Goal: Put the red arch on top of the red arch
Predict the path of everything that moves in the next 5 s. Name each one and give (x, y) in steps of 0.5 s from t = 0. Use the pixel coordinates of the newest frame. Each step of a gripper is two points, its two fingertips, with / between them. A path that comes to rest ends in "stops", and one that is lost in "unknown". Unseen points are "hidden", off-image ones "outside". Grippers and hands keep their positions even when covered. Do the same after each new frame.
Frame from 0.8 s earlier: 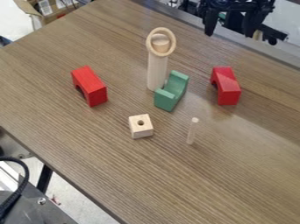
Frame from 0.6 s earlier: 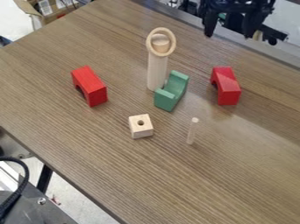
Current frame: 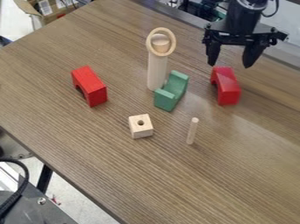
red arch block: (226, 86) (226, 86) (225, 86) (223, 86) (223, 86) (224, 82) (231, 63) (238, 44) (244, 25) (244, 1) hidden
black robot gripper: (211, 65)/(247, 67) (220, 72)/(255, 73) (223, 76)/(258, 77) (216, 70)/(251, 72) (208, 62)/(245, 63) (210, 68)/(245, 68) (217, 55)/(248, 54) (223, 42)/(252, 41) (230, 29)/(255, 28) outside outside

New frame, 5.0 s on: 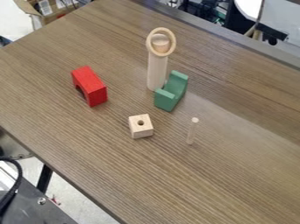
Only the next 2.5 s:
red arch block: hidden hidden (114, 16) (104, 32) (94, 46) (86, 58)
black robot gripper: outside outside (103, 17)/(129, 7) (93, 34)/(118, 25) (84, 49)/(107, 41) (76, 61)/(98, 53)

